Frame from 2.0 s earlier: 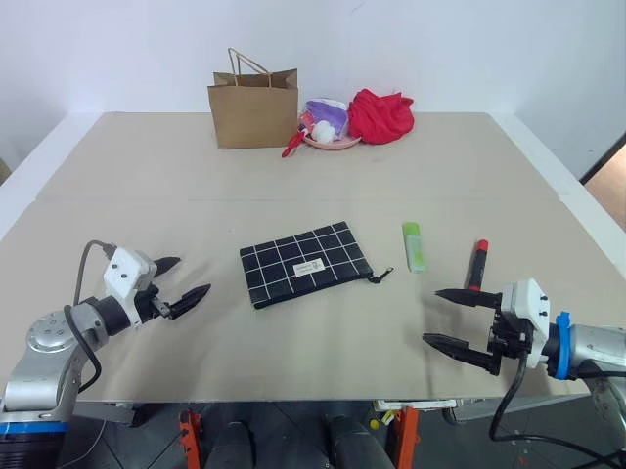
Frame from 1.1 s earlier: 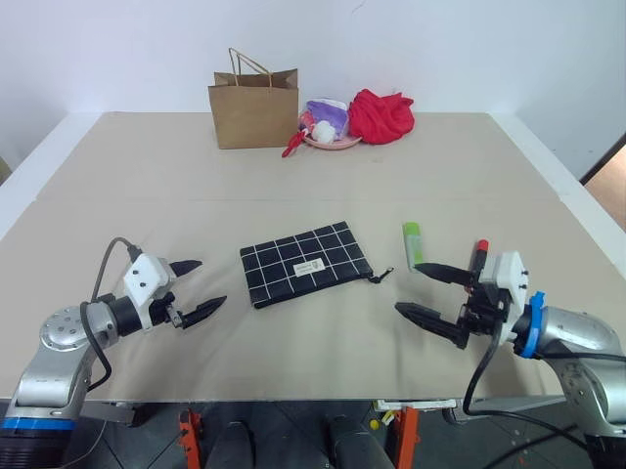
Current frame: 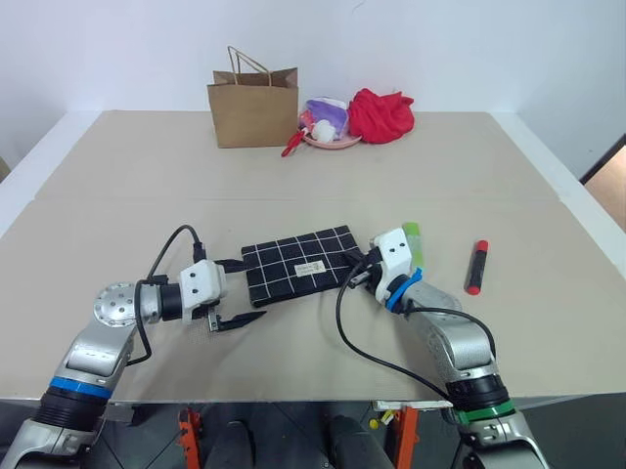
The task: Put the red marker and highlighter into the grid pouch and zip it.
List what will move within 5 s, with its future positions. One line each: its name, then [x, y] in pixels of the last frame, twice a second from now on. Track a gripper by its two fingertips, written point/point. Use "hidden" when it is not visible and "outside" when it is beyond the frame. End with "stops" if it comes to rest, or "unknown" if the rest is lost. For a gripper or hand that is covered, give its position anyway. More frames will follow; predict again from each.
black grid pouch: [306, 266] [306, 266] [307, 265] [309, 260] [318, 262] [319, 255] [318, 256] [318, 256] [318, 256] [320, 254] [322, 252]
left gripper: [248, 265]/[267, 312] [249, 259]/[255, 307] [276, 257]/[276, 302] [286, 271]/[285, 289] [300, 279]/[297, 283] [302, 268]/[297, 272] [299, 272]/[294, 276] [301, 272]/[295, 276] [302, 271]/[296, 275] [303, 267]/[297, 271] [304, 263]/[298, 267]
right gripper: [348, 252]/[342, 254] [347, 251]/[342, 253] [348, 250]/[343, 252] [349, 249]/[343, 251] [376, 213]/[348, 233] [404, 251]/[369, 271] [409, 258]/[375, 273] [394, 260]/[378, 268] [379, 261]/[373, 264] [352, 264]/[347, 268] [324, 267]/[321, 271]

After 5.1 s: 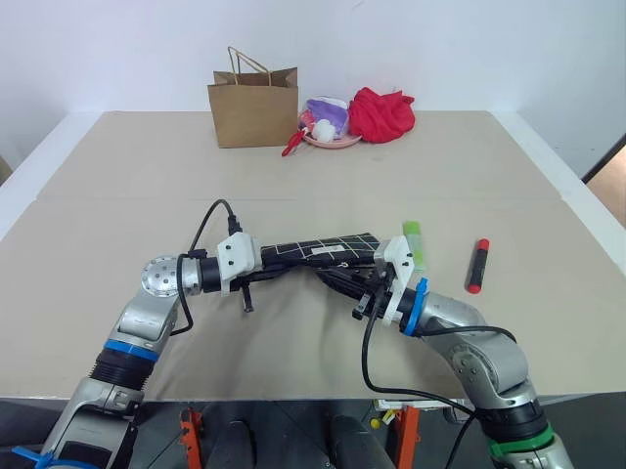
green highlighter: [414, 246] [414, 246] [414, 246] [414, 246] [413, 246] [405, 244] [407, 242] [389, 243] [383, 285] [383, 277] [364, 275]
right gripper: [319, 268]/[316, 272] [299, 272]/[296, 276] [298, 272]/[291, 275] [373, 257]/[348, 260] [419, 249]/[388, 252] [415, 253]/[399, 256] [419, 251]/[407, 257] [411, 247]/[399, 264] [405, 284]/[397, 303] [404, 275]/[396, 293] [387, 272]/[379, 289]

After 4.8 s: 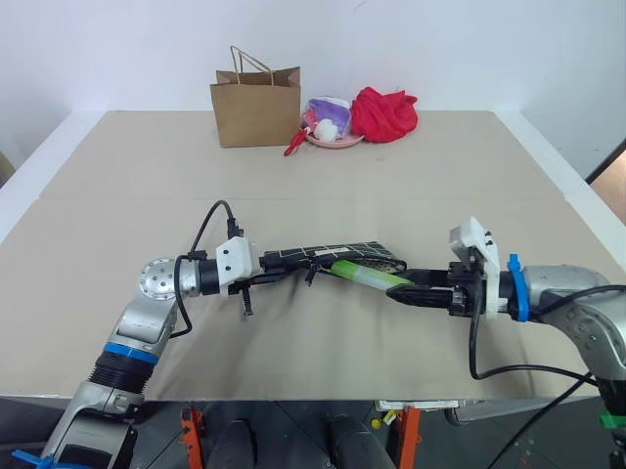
green highlighter: [373, 278] [354, 271] [345, 264] [346, 265] [348, 265] [348, 263] [349, 262] [350, 261] [352, 261] hidden [352, 260]
red and black marker: hidden [478, 267] hidden [480, 267] [479, 263] [445, 247] [422, 257] [398, 266] [380, 269] [371, 258] [341, 260]
right gripper: [393, 275]/[385, 292] [387, 268]/[379, 288] [429, 265]/[414, 291] [489, 273]/[462, 280] [486, 271]/[474, 273] [458, 257]/[446, 263] [437, 262]/[427, 272] [416, 268]/[408, 281] [399, 269]/[392, 287] [381, 254]/[377, 288] [392, 258]/[388, 302]

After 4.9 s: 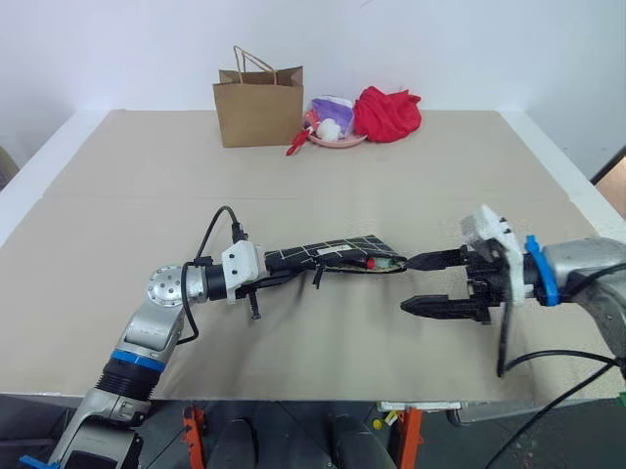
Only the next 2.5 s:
right gripper: [404, 264]/[400, 306] [346, 236]/[337, 286] [311, 244]/[306, 273] [341, 241]/[337, 260] [371, 239]/[367, 248] [402, 240]/[399, 244]

